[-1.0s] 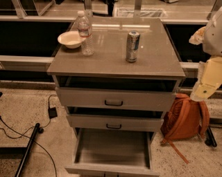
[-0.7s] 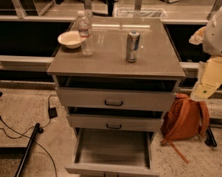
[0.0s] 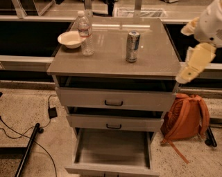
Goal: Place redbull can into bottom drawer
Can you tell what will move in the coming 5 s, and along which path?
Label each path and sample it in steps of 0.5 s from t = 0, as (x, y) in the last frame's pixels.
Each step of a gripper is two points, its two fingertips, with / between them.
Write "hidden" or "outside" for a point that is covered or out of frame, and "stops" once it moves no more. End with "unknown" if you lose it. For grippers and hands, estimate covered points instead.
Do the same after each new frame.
silver and blue Red Bull can: (133, 47) (133, 47) (133, 47) (133, 47) (133, 47) (132, 48) (132, 53) (131, 63) (130, 78) (130, 84) (132, 101)
robot gripper with yellow fingers: (179, 81)/(182, 31) (161, 59)/(173, 20) (142, 48)/(158, 18) (128, 48)/(145, 24) (120, 47)/(130, 32) (122, 44)/(127, 37) (125, 47)/(128, 39) (124, 59)/(126, 50) (121, 77)/(122, 66) (121, 81)/(124, 71) (125, 99)/(128, 89)

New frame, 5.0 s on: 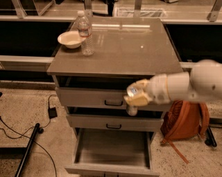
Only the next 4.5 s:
silver and blue Red Bull can: (132, 101) (138, 117) (139, 118) (129, 122) (120, 125) (120, 134) (120, 139) (120, 143) (120, 147) (122, 146)
robot gripper with yellow fingers: (125, 99)/(128, 89) (130, 115)/(134, 106) (131, 116)/(135, 107) (122, 121)/(126, 113) (113, 127)/(117, 118) (114, 136)/(118, 128) (114, 142)/(117, 134) (115, 147)/(118, 139) (116, 151)/(118, 143) (115, 153)/(120, 140)

